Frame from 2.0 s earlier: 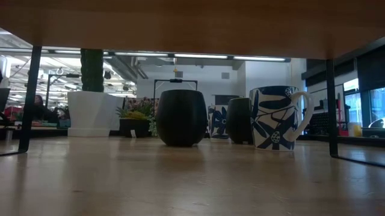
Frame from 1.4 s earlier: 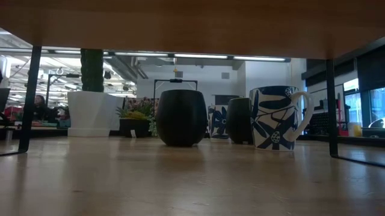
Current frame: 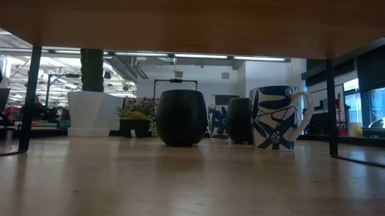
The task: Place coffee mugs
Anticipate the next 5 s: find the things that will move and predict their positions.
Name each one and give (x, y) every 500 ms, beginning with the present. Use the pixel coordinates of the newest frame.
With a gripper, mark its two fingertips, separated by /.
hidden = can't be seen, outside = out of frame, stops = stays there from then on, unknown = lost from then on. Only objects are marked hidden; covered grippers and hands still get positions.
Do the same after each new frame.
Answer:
black rounded mug: (182, 118) (182, 118) (182, 118) (181, 118) (180, 118) (178, 118) (178, 116) (178, 111) (179, 106) (188, 44) hidden
black robot gripper: outside outside outside outside outside outside (201, 98)/(206, 99) (195, 111)/(199, 111) (188, 123)/(192, 124) outside outside

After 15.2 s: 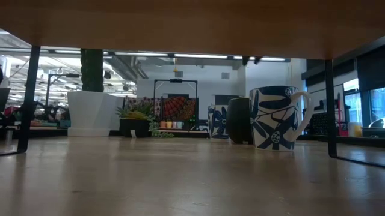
black robot gripper: (244, 65)/(256, 64) (280, 68)/(285, 67) (289, 76)/(304, 77) outside outside outside outside outside outside outside outside

